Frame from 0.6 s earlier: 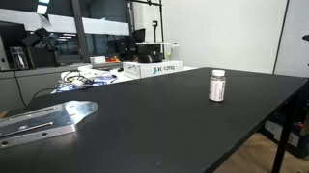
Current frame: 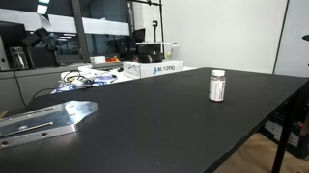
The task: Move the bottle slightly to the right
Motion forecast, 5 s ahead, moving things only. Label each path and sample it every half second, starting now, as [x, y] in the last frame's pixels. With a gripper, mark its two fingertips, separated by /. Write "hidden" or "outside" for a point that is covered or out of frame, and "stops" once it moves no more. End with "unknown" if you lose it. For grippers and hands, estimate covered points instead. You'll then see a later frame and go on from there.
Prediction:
pill bottle with white cap: [217, 86] [217, 86] [217, 86] [217, 86] [217, 86] [217, 86] [217, 86] [217, 86] [217, 86] [215, 82] [211, 76]
gripper: outside [249, 5]/[239, 0] [225, 32]/[208, 32] [221, 48]/[199, 51] [220, 58]/[197, 60] [220, 59]/[197, 61] [220, 66]/[198, 67] [221, 72]/[199, 72] [224, 76]/[202, 78] [220, 80]/[207, 81] [214, 70]/[201, 70]

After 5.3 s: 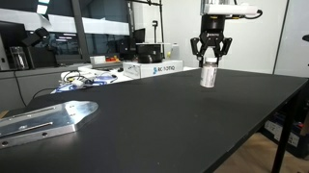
pill bottle with white cap: [209, 73] [210, 73] [210, 70] [212, 56] [222, 58] [229, 62] [231, 64] [232, 65] [234, 67] [235, 70] [236, 72]
gripper: [215, 67]/[202, 67] [215, 67]/[202, 67] [215, 65]/[202, 64] [220, 52]/[209, 51] [230, 55]/[220, 54] [237, 60]/[227, 59] [240, 62]/[230, 61] [240, 63]/[230, 62] [240, 64]/[231, 63] [243, 69]/[233, 67] [243, 71]/[233, 70]

